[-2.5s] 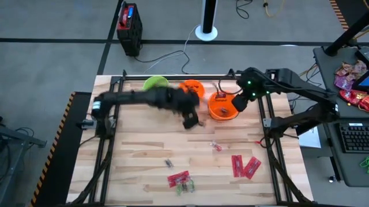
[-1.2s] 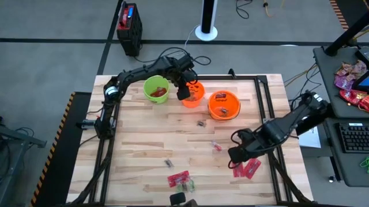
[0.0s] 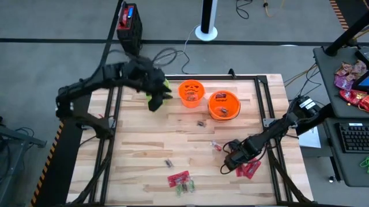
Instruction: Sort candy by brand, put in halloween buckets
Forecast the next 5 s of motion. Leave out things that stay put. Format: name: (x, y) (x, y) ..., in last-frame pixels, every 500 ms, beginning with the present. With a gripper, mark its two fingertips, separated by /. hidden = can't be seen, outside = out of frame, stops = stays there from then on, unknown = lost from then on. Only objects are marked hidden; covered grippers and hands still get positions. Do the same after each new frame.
red candy packet: (239, 166) (219, 139) (202, 106) (193, 106) (187, 105) (181, 99) (159, 85) (158, 90) stops
robot's left gripper: (171, 92)/(172, 97) (181, 113)/(180, 117) (189, 109)/(188, 117) (192, 109)/(192, 116) (193, 110)/(193, 111) (188, 108)/(188, 108) (156, 87)/(156, 87) (155, 86)/(157, 87) (160, 83)/(161, 86) (163, 91)/(164, 94) (158, 117)/(159, 120)
robot's right gripper: (237, 163)/(240, 162) (219, 132)/(220, 131) (202, 98)/(202, 98) (192, 100)/(193, 99) (188, 104)/(189, 103) (191, 102)/(194, 98) (202, 112)/(206, 107) (215, 136)/(220, 131) (219, 153)/(224, 149) (216, 151)/(220, 147) (211, 147)/(211, 147)

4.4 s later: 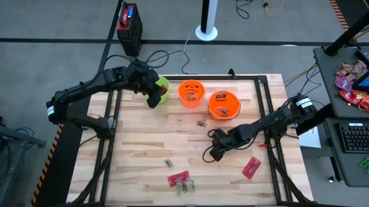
small dark wrapped candy: (169, 163) (169, 163) (169, 163) (169, 163) (169, 163) (169, 163) (177, 153) (185, 125) (189, 118) stops
robot's left gripper: (163, 90)/(164, 93) (157, 111)/(158, 114) (161, 138)/(161, 141) (161, 147)/(161, 153) (169, 154)/(166, 162) (170, 160)/(168, 166) (172, 158)/(172, 158) (184, 121)/(184, 121) (188, 119)/(188, 119) (189, 120)/(189, 120) (184, 115)/(186, 121)
robot's right gripper: (215, 151)/(219, 146) (216, 150)/(216, 149) (191, 105)/(191, 104) (192, 95)/(194, 94) (196, 91)/(200, 87) (203, 92)/(206, 88) (213, 100)/(216, 95) (197, 119)/(198, 112) (190, 123)/(191, 116) (190, 120)/(190, 118) (207, 103)/(208, 101)

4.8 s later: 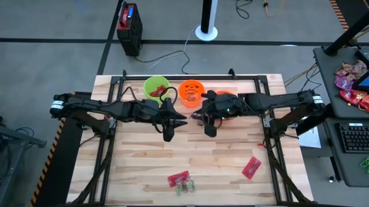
small dark wrapped candy: (191, 117) hidden hidden hidden hidden hidden hidden hidden hidden hidden (223, 112)
small brown wrapped candy: (201, 124) (201, 124) (201, 124) (201, 124) (201, 124) hidden hidden hidden hidden hidden (221, 110)
robot's left gripper: (187, 118)/(187, 122) (183, 115)/(184, 122) (171, 108)/(173, 114) (185, 114)/(186, 121) (196, 121)/(197, 128) (201, 122)/(202, 127) (199, 125)/(199, 127) (200, 123)/(200, 123) (213, 100)/(213, 100) (218, 102)/(218, 105) (203, 99)/(202, 103)
robot's right gripper: (194, 116)/(194, 113) (219, 100)/(225, 96) (197, 120)/(199, 113) (217, 120)/(221, 113) (217, 112)/(222, 105) (218, 113)/(222, 106) (218, 113)/(222, 106) (218, 112)/(222, 105) (222, 110)/(227, 105) (224, 109)/(230, 104) (230, 139)/(236, 135)

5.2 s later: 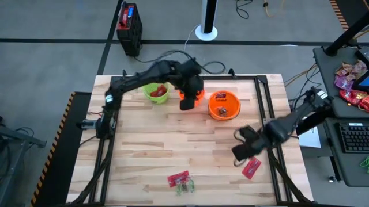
red candy packet: (251, 167) (251, 167) (249, 171) (234, 166) (202, 129) (171, 92) (159, 83) hidden (157, 91) stops
robot's left gripper: (198, 96)/(197, 100) (180, 85)/(180, 88) (173, 83)/(173, 86) (171, 84)/(171, 86) (169, 91)/(169, 94) (156, 93)/(156, 96) (145, 97)/(145, 99) (145, 99)/(145, 101) (145, 109)/(145, 111) (155, 147)/(155, 150) (165, 164)/(165, 167)
robot's right gripper: (240, 154)/(247, 150) (247, 166)/(255, 165) (247, 171)/(254, 170) (239, 169)/(239, 169) (201, 122)/(201, 122) (167, 87)/(167, 87) (158, 81)/(158, 80) (157, 84)/(159, 82) (173, 101)/(176, 96) (200, 143)/(201, 134) (194, 176)/(193, 168)

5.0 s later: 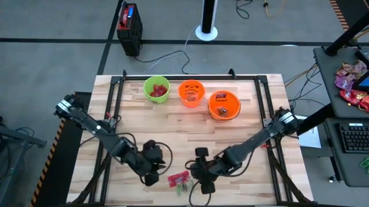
small green wrapped candy: (179, 188) (179, 188) hidden hidden hidden hidden (186, 93) (189, 84) (190, 93) stops
robot's left gripper: (165, 164)/(165, 167) (173, 172)/(174, 175) (173, 182)/(177, 187) (176, 184)/(182, 189) (175, 182)/(175, 182) (173, 152)/(173, 152) (185, 95)/(185, 95) (187, 83)/(187, 83) (186, 83)/(188, 87) (170, 124)/(170, 130) (171, 159)/(170, 167)
robot's right gripper: (194, 176)/(193, 168) (195, 182)/(194, 175) (202, 180)/(202, 172) (203, 178)/(203, 170) (203, 177)/(203, 169) (203, 174)/(203, 166) (195, 145)/(198, 138) (198, 130)/(202, 124) (198, 133)/(202, 127) (199, 153)/(202, 147) (200, 155)/(203, 148)

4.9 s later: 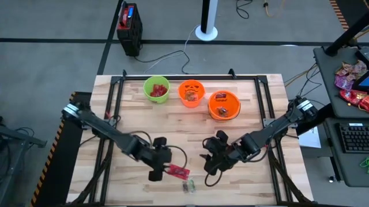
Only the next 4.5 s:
red candy packet: (178, 172) (178, 172) (176, 155) (171, 124) (157, 86) (155, 90) (156, 92) stops
robot's left gripper: (170, 158)/(169, 166) (174, 165)/(173, 172) (174, 169)/(174, 170) (168, 129)/(168, 129) (151, 86)/(151, 86) (149, 88)/(151, 90) (154, 108)/(157, 111) (149, 129)/(151, 133) (150, 135)/(151, 140) (150, 135)/(151, 140)
robot's right gripper: (200, 155)/(203, 148) (200, 155)/(203, 148) (200, 155)/(203, 148) (200, 154)/(203, 147) (198, 147)/(202, 140) (197, 144)/(201, 137) (194, 162)/(197, 157) (193, 183)/(197, 179) (189, 187)/(195, 182) (190, 177)/(192, 176)

